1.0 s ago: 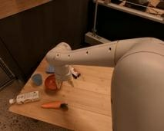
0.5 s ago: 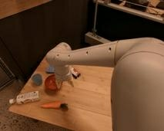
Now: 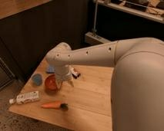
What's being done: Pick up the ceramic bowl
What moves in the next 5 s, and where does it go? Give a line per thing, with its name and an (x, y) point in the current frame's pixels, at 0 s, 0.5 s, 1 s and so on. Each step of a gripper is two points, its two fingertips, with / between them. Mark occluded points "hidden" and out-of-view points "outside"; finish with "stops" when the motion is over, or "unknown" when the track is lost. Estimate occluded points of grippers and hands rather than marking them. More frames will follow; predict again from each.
robot's right gripper: (57, 86)/(73, 84) (57, 86)/(73, 84) (57, 86)/(73, 84) (56, 85)/(72, 83) (58, 74)/(73, 74) (58, 74)/(72, 73) (57, 77)/(70, 77) (56, 80)/(69, 80) (54, 83)/(68, 82) (54, 83)/(66, 83) (59, 84)/(61, 83)

